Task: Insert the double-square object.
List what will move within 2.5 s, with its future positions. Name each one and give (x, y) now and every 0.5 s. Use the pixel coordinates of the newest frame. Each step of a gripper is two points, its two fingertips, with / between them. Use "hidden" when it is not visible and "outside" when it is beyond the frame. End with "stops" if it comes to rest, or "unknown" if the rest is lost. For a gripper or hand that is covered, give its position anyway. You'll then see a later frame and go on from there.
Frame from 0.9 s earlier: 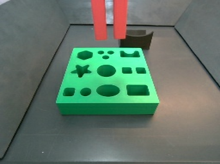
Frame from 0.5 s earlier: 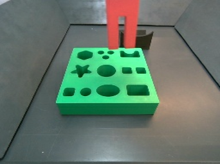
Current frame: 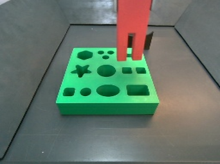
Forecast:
red two-pronged block: (132, 27) (133, 38) (135, 41) (137, 44) (136, 52) (136, 56)
gripper: (142, 9)/(124, 10) (143, 21)/(126, 22) (151, 27)/(135, 28) (147, 30)/(130, 30) (142, 39)/(126, 39) (145, 43)/(130, 43)

